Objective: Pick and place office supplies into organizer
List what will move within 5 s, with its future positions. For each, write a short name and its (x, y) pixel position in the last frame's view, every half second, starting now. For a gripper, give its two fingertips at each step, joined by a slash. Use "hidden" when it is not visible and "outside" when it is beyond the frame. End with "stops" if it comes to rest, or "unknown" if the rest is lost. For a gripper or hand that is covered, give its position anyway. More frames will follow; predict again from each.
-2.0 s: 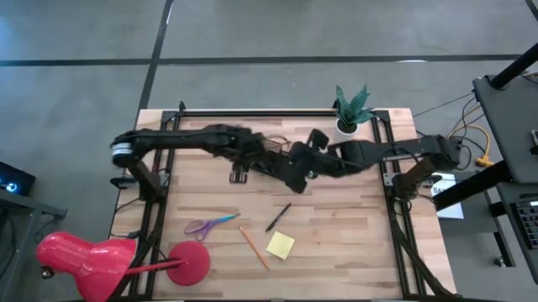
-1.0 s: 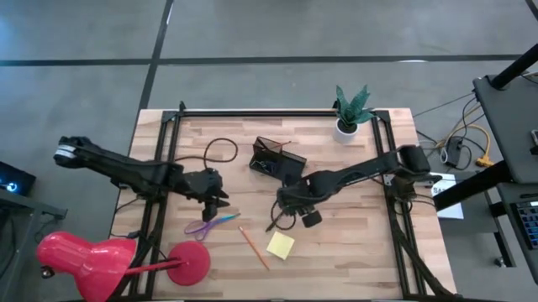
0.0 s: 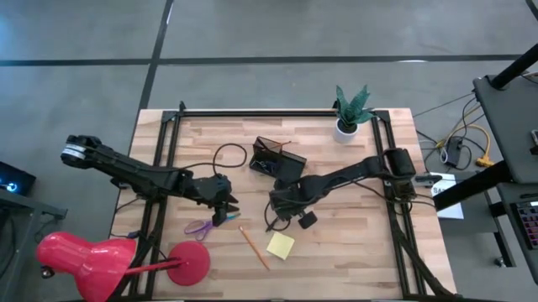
robot's left gripper: (238, 203)/(239, 208) (239, 202)/(239, 208) (238, 202)/(239, 208) (238, 202)/(239, 207) (239, 202)/(240, 207) (239, 200)/(240, 206) (239, 200)/(240, 206) (248, 208)/(248, 214) (256, 216)/(256, 223) (261, 211)/(262, 218) (260, 213)/(261, 219)

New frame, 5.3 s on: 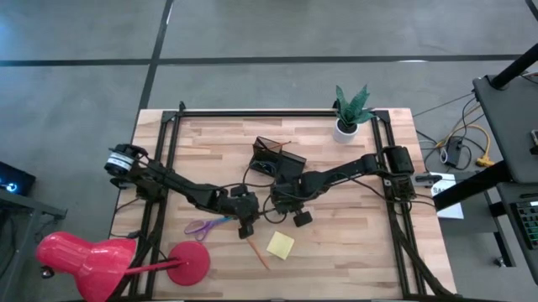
black pen: (270, 211) (262, 203) (252, 191) (235, 171) hidden hidden hidden hidden (265, 150) stops
robot's left gripper: (260, 214)/(261, 217) (255, 211)/(255, 213) (240, 194)/(240, 196) (225, 158)/(225, 160) (242, 138)/(241, 139) (253, 137)/(252, 138) (259, 128)/(256, 133) (246, 189)/(246, 196) (254, 233)/(253, 239) (265, 251)/(264, 258) (269, 261)/(269, 267)
robot's right gripper: (287, 206)/(287, 206) (283, 203)/(283, 202) (284, 150)/(284, 150) (311, 146)/(311, 146) (312, 156)/(312, 156) (312, 159)/(312, 159) (312, 163)/(312, 162) (303, 216)/(303, 216) (291, 243)/(291, 237) (285, 248)/(287, 240) (285, 248)/(287, 240)

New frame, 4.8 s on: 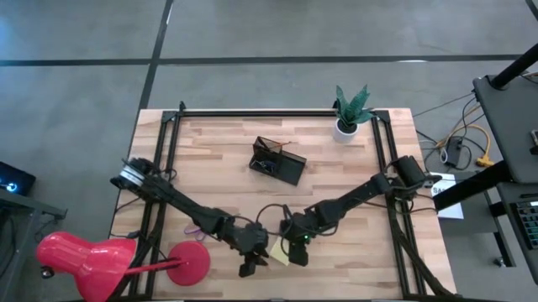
yellow sticky notes: (282, 251) (277, 241) (276, 236) (276, 232) (275, 233) (275, 237) hidden hidden hidden hidden hidden
robot's left gripper: (269, 259)/(268, 265) (266, 252)/(266, 259) (268, 239)/(269, 245) (265, 237)/(266, 243) (265, 236)/(266, 243) (266, 234)/(267, 240) (267, 223)/(267, 230) (260, 216)/(261, 223) (259, 221)/(260, 228) (258, 223)/(259, 230) (257, 226)/(257, 233)
robot's right gripper: (288, 253)/(289, 245) (280, 241)/(282, 234) (278, 247)/(280, 241) (282, 231)/(285, 224) (277, 240)/(279, 234) (276, 236)/(276, 236) (290, 192)/(290, 192) (295, 162)/(295, 162) (289, 163)/(289, 163) (286, 165)/(287, 165) (295, 174)/(303, 173)

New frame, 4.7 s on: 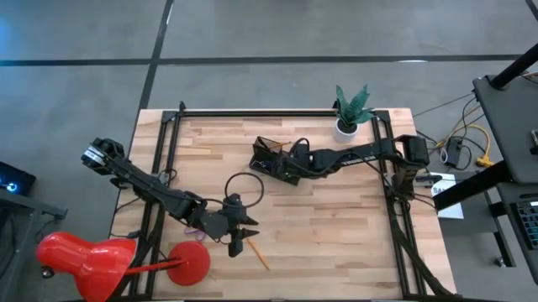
orange pencil: (254, 247) (254, 247) (254, 247) (254, 247) (257, 242) (260, 235) stops
robot's left gripper: (258, 224)/(258, 231) (254, 228)/(254, 235) (232, 241)/(233, 248) (229, 248)/(228, 255) (227, 255)/(226, 262) (229, 254)/(228, 261) (231, 251)/(231, 259) (230, 251)/(230, 258) (233, 244)/(234, 251) (236, 239)/(237, 245) (236, 237)/(238, 244)
robot's right gripper: (288, 166)/(292, 166) (289, 186)/(295, 179) (281, 241)/(280, 231) (268, 261)/(272, 253) (265, 265)/(269, 259) (279, 248)/(280, 243) (286, 216)/(286, 215) (285, 231)/(285, 231) (283, 238)/(284, 236) stops

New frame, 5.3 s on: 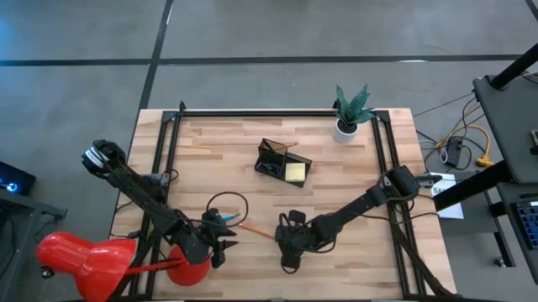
orange pencil: (261, 232) (260, 235) (259, 234) (259, 234) (259, 235) (259, 235) (254, 202) (256, 159) (266, 147) (269, 151) hidden
robot's left gripper: (237, 237)/(238, 243) (237, 236)/(238, 243) (237, 236)/(237, 243) (238, 226)/(237, 233) (240, 231)/(239, 238) (240, 233)/(240, 233) (236, 209)/(236, 210) (231, 140)/(231, 140) (241, 123)/(240, 123) (248, 132)/(247, 132) (250, 131)/(247, 134)
robot's right gripper: (281, 241)/(282, 239) (282, 238)/(282, 238) (283, 238)/(283, 238) (283, 238)/(283, 238) (281, 238)/(281, 238) (281, 238)/(281, 238) (297, 218)/(298, 216) (313, 197)/(314, 195) (316, 182)/(317, 180) (311, 177)/(312, 175) (309, 177)/(310, 176)

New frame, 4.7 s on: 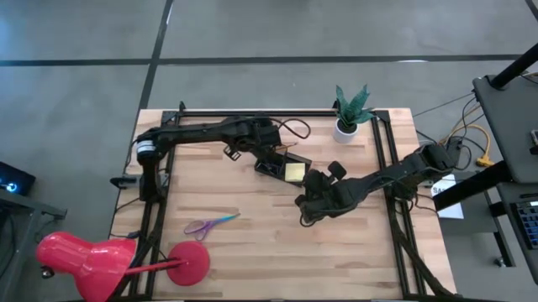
purple and blue scissors: (208, 226) (208, 226) (208, 226) (208, 226) (208, 226) (208, 226) (208, 226) (210, 226) (210, 226) (215, 216) (219, 190)
robot's left gripper: (249, 131)/(247, 133) (249, 129)/(246, 134) (238, 141)/(240, 151) (218, 176)/(220, 185) (201, 205)/(205, 213) (194, 233)/(199, 239) (197, 229)/(201, 237) (200, 231)/(202, 235) (202, 232)/(203, 234) (205, 220)/(206, 223) (206, 193)/(207, 196)
robot's right gripper: (309, 177)/(310, 176) (309, 174)/(310, 173) (292, 173)/(292, 172) (274, 184)/(274, 183) (253, 196)/(254, 195) (249, 196)/(249, 195) (256, 197)/(256, 196) (256, 195)/(256, 194) (256, 195)/(256, 194) (256, 189)/(256, 188) (261, 157)/(262, 156)

